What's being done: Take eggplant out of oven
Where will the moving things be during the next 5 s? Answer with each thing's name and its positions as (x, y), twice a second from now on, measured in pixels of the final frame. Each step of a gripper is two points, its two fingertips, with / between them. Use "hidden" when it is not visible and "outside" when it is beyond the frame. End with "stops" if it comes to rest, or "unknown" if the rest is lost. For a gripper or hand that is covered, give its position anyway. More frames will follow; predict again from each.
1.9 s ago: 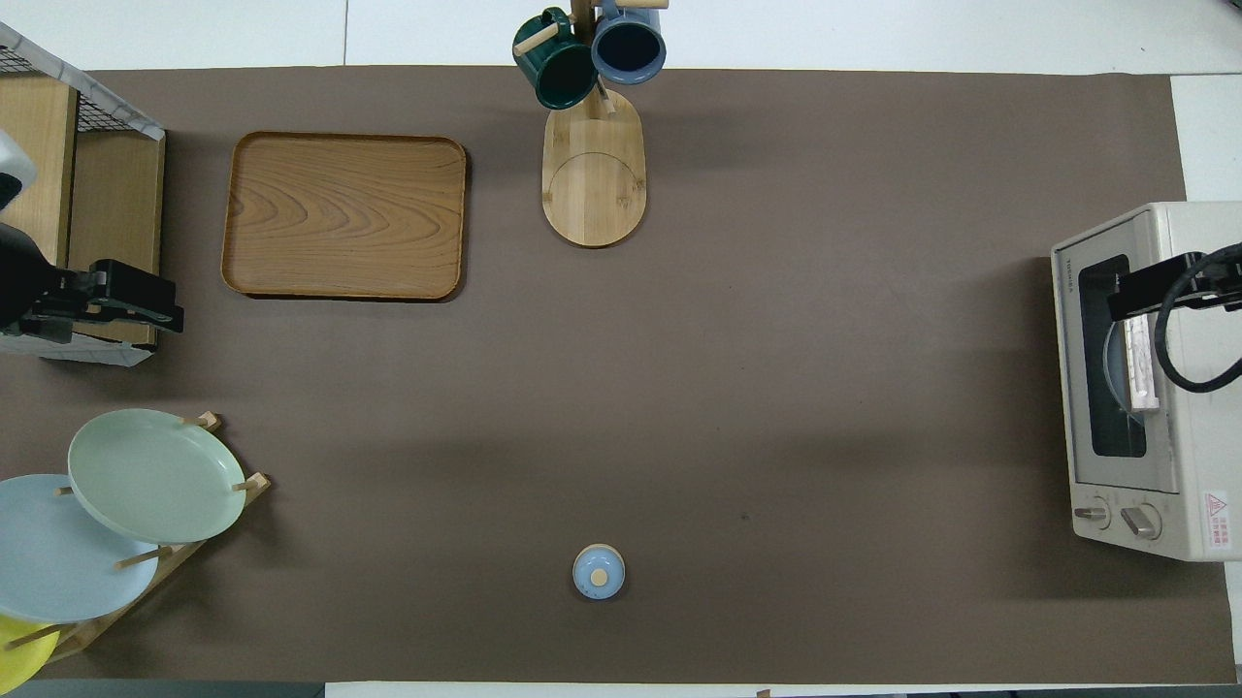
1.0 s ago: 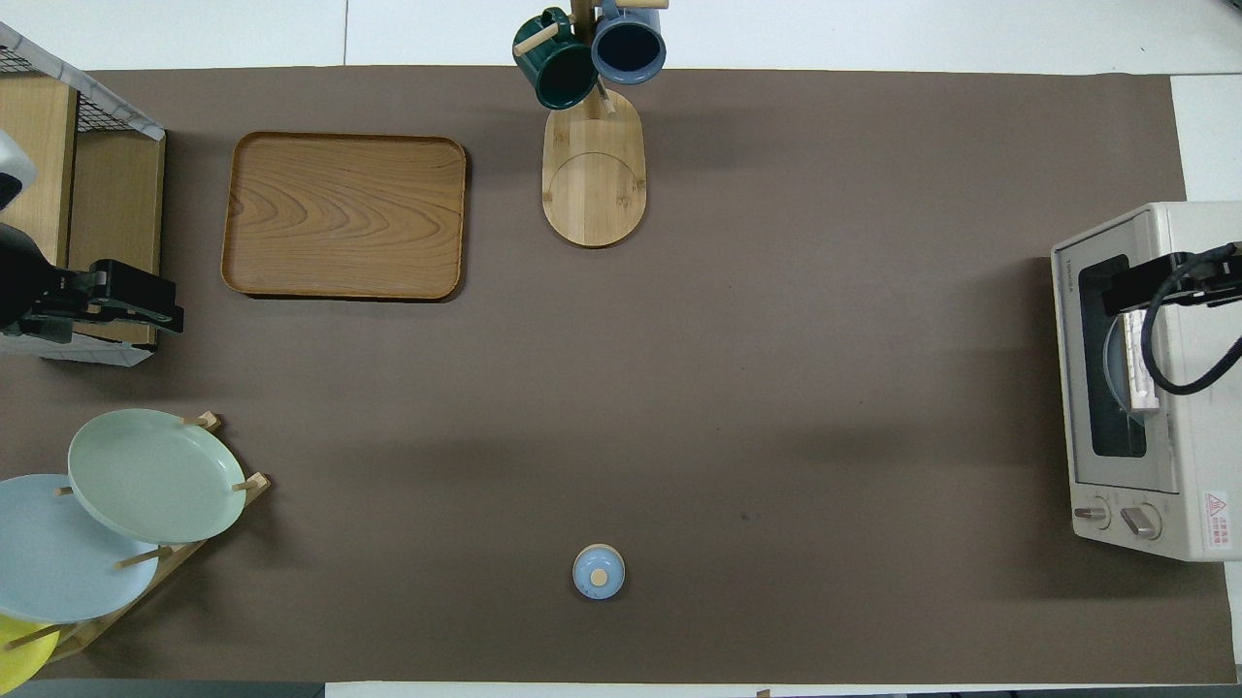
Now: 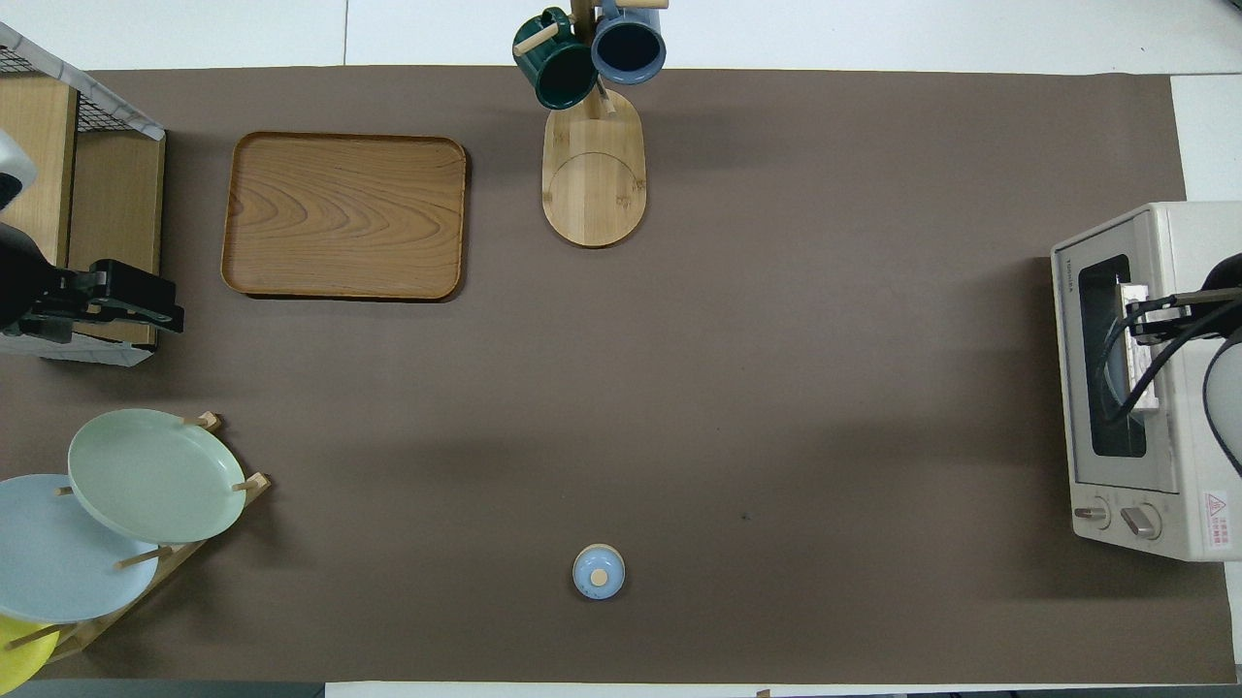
toaster oven door: (1114, 353) (1114, 353) (1114, 353) (1107, 353) (1088, 353) (1050, 356) (1011, 361) stops
robot's right gripper: (1158, 336)/(1157, 336) (1153, 350)/(1152, 350) (1138, 350)/(1137, 350) (1127, 350)/(1126, 350) (1072, 350)/(1072, 351) (990, 355)/(989, 355) (945, 355)/(945, 355) (923, 350)/(923, 350) (958, 339)/(928, 335) (1005, 352)/(974, 347) (1046, 353)/(1013, 350)

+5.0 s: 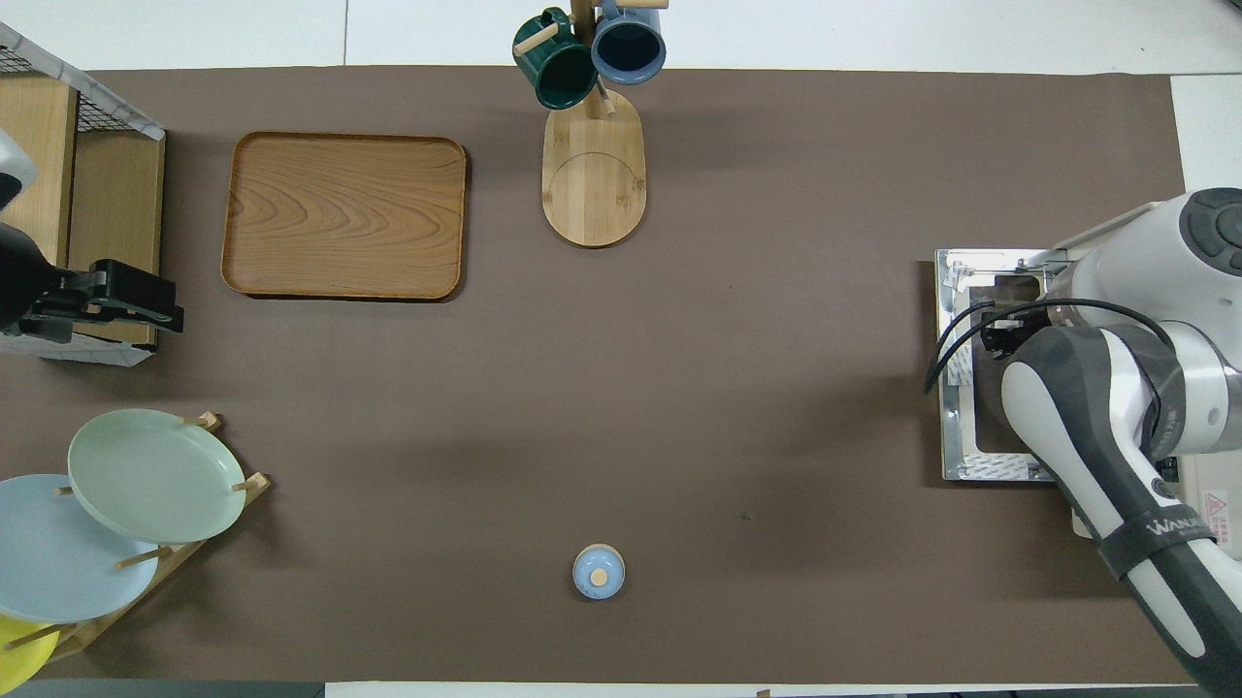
light blue plate: hidden hidden hidden hidden hidden (780, 339) (737, 347) (673, 352) (643, 361) (594, 386) (594, 386)
dark purple eggplant: hidden hidden hidden hidden hidden hidden (728, 349) (709, 365) (691, 377) (611, 401) hidden
robot's left gripper: (171, 317)/(66, 328) (171, 317)/(66, 328) (175, 318)/(70, 328) (173, 318)/(68, 329) (174, 318)/(69, 329) (174, 318)/(69, 328) (174, 318)/(69, 328) (172, 310)/(67, 321) (171, 296)/(66, 307) (176, 288)/(72, 299) (188, 289)/(84, 298)
robot's right gripper: (1047, 353)/(1014, 350) (1052, 354)/(1022, 352) (1035, 354)/(1030, 354) (1004, 347)/(1002, 347) (896, 352)/(894, 352) (742, 356)/(740, 356) (655, 361)/(653, 361) (594, 362)/(593, 362) (560, 390)/(558, 391) (535, 396)/(530, 396) (591, 355)/(559, 358)

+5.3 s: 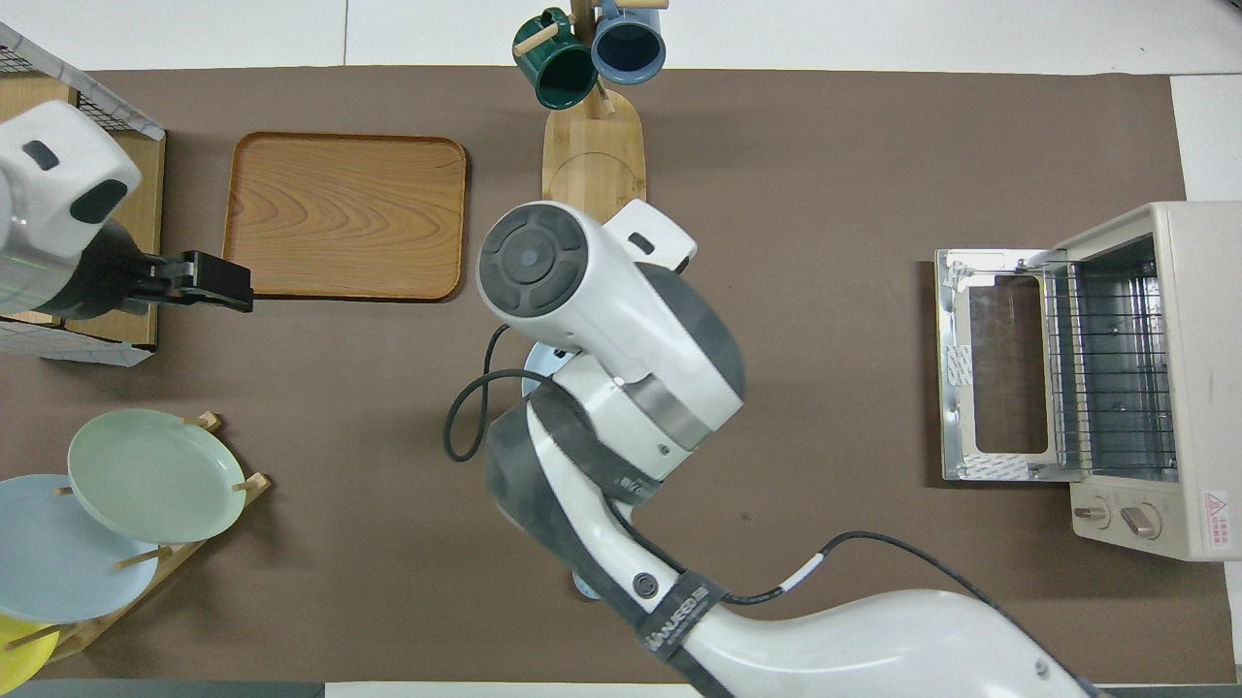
toaster oven door: (1003, 364) (1003, 364) (1003, 364) (1003, 364) (1003, 364) (1009, 363) (1054, 355) (1113, 353) stops
dark purple eggplant: hidden (611, 401) (611, 401) (615, 401) (600, 396) (543, 337) (417, 263) (341, 220) (334, 212) (341, 212) (347, 217)
robot's left gripper: (242, 296)/(144, 300) (468, 308)/(384, 307) (605, 356)/(535, 363) (632, 370)/(568, 377) (613, 374)/(588, 376) (558, 309)/(531, 314) (395, 222)/(369, 228) (357, 201)/(332, 204) (349, 190)/(324, 193) (354, 187)/(314, 190) (351, 181)/(284, 185)
robot's right gripper: (647, 335)/(645, 335) (791, 323)/(790, 323) (868, 344)/(867, 344) (907, 351)/(906, 351) (925, 355)/(924, 355) (945, 353)/(944, 353) (1057, 338)/(1056, 338) (1131, 341)/(1130, 341) (1128, 324)/(1073, 333) (1193, 314)/(1088, 327) (1188, 287)/(1083, 301)

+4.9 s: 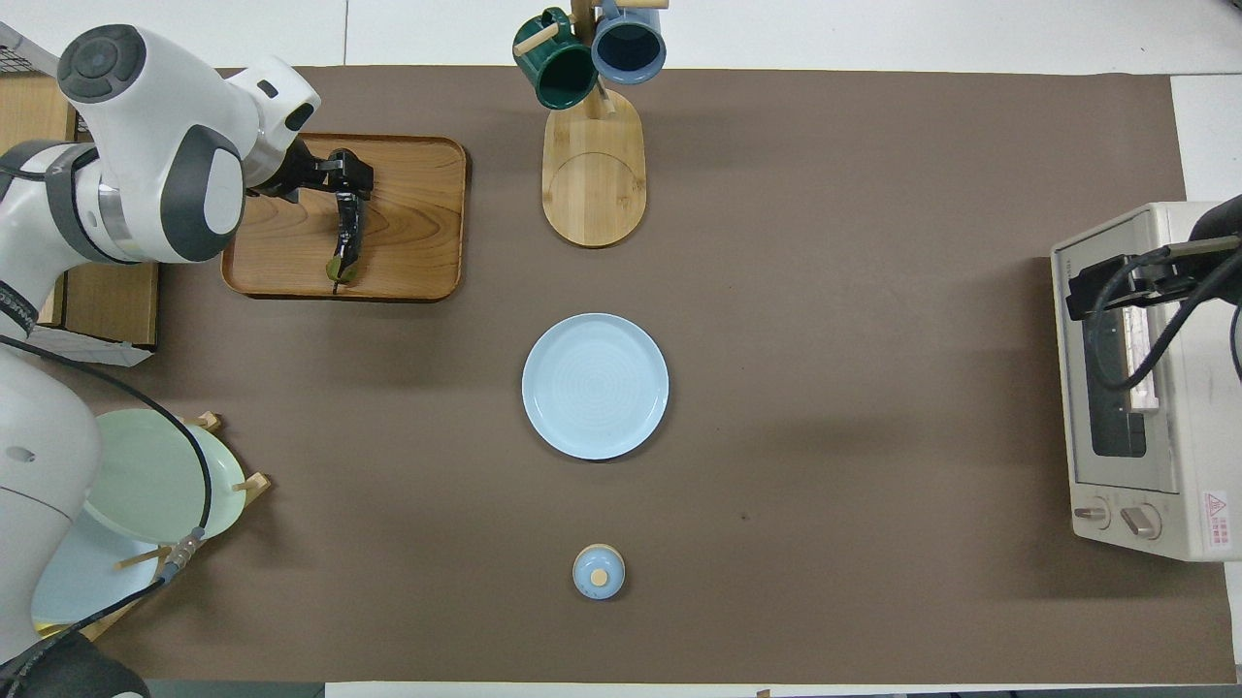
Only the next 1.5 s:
robot's left gripper: (359, 187)/(292, 192) (296, 185)/(215, 189) (214, 252)/(116, 258) (211, 336)/(110, 347)

